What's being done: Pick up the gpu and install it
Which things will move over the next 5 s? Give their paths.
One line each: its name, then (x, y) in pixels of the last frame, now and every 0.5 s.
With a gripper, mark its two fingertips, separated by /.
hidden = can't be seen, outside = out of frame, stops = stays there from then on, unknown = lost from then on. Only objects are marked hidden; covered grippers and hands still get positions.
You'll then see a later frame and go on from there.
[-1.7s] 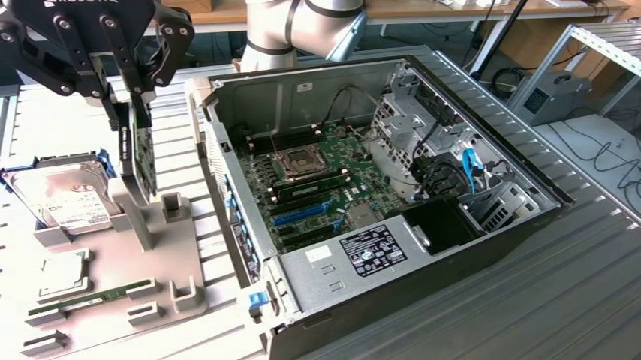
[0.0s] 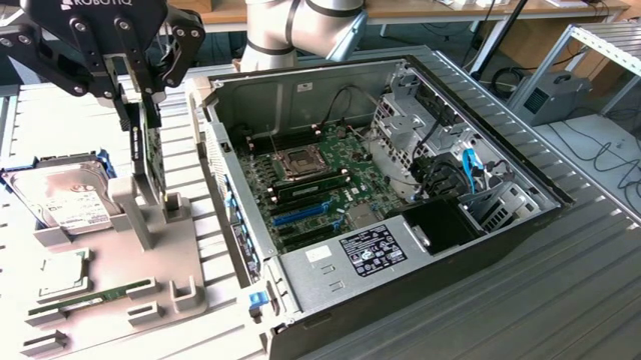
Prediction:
graphics card: (145, 146) (147, 147) (148, 147) (149, 148) (151, 148) (152, 149) (153, 150) (154, 150) stops

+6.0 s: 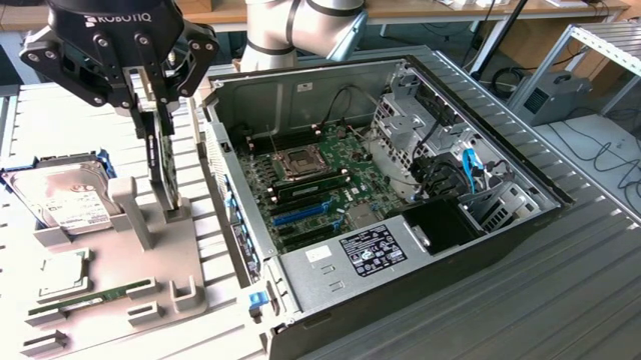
graphics card: (160, 152) (162, 152) (163, 153) (165, 153) (168, 154) (170, 154) (171, 154) (173, 154) (175, 154) (179, 154) (182, 153)
gripper: (167, 130)/(149, 133) (168, 130)/(149, 133) (169, 131)/(151, 133) (173, 131)/(154, 134) (174, 132)/(156, 134) (176, 132)/(158, 135) (179, 133)/(161, 136) (179, 133)/(162, 136) (183, 134)/(165, 136) (186, 133)/(169, 136) (189, 133)/(171, 135)

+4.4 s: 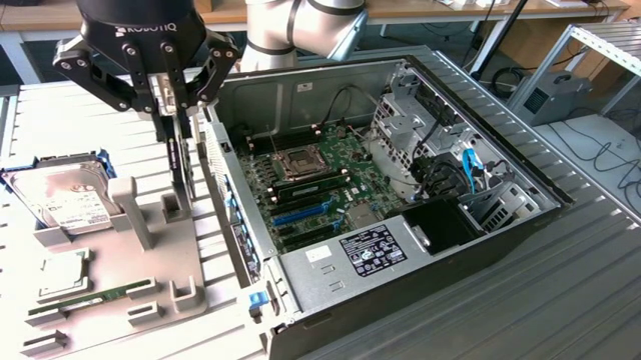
graphics card: (178, 154) (181, 153) (184, 153) (186, 152) (188, 152) (191, 151) (194, 151) (196, 150) (198, 149) stops
gripper: (186, 133)/(168, 136) (188, 133)/(171, 136) (191, 133)/(173, 135) (193, 132)/(176, 135) (197, 132)/(179, 134) (199, 131)/(182, 134) (201, 131)/(184, 134) (203, 131)/(187, 133) (206, 131)/(189, 133) (209, 130)/(192, 133) (211, 130)/(194, 132)

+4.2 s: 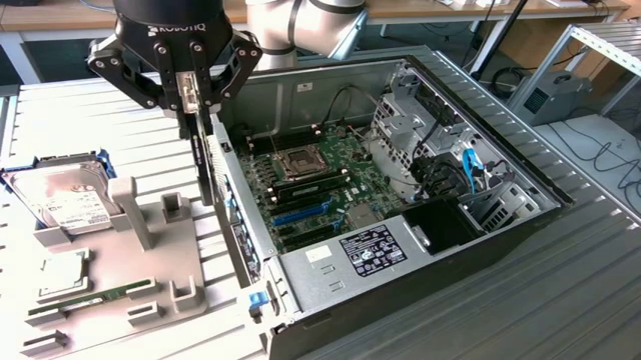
graphics card: (199, 149) (202, 149) (204, 149) (206, 148) (208, 148) (210, 148) (212, 148) (217, 147) (227, 146) (235, 146) (238, 146)
gripper: (207, 130)/(191, 133) (210, 130)/(193, 133) (212, 130)/(195, 132) (213, 130)/(197, 132) (215, 130)/(199, 132) (217, 130)/(200, 132) (218, 130)/(202, 132) (222, 129)/(206, 132) (234, 129)/(218, 131) (242, 129)/(226, 131) (244, 129)/(229, 131)

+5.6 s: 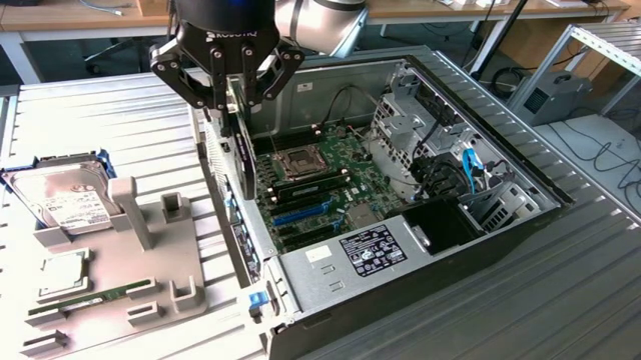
graphics card: (241, 146) (243, 146) (246, 145) (248, 145) (250, 145) (253, 145) (255, 145) (257, 145) (260, 145) (262, 144) (265, 144)
gripper: (246, 129)/(230, 131) (247, 129)/(232, 131) (249, 129)/(234, 131) (251, 129)/(236, 131) (253, 129)/(238, 131) (255, 129)/(240, 131) (257, 129)/(242, 131) (259, 128)/(244, 131) (261, 128)/(246, 130) (264, 128)/(249, 130) (267, 127)/(252, 129)

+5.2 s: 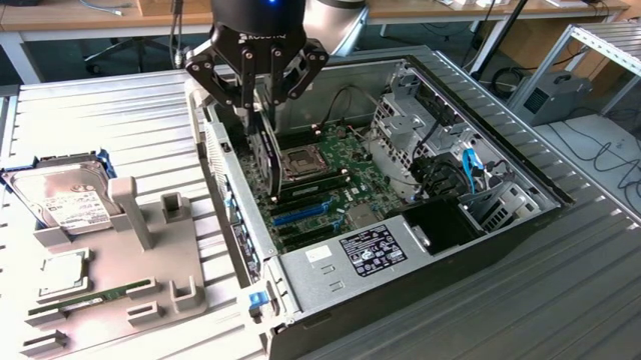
graphics card: (266, 144) (270, 143) (273, 143) (274, 142) (276, 142) (279, 141) (281, 141) (283, 140) (286, 139) stops
gripper: (268, 127)/(254, 129) (272, 126)/(257, 128) (273, 126)/(259, 128) (275, 126)/(261, 128) (277, 126)/(263, 128) (280, 125)/(266, 127) (282, 125)/(268, 127) (284, 124)/(270, 127) (286, 124)/(273, 126) stops

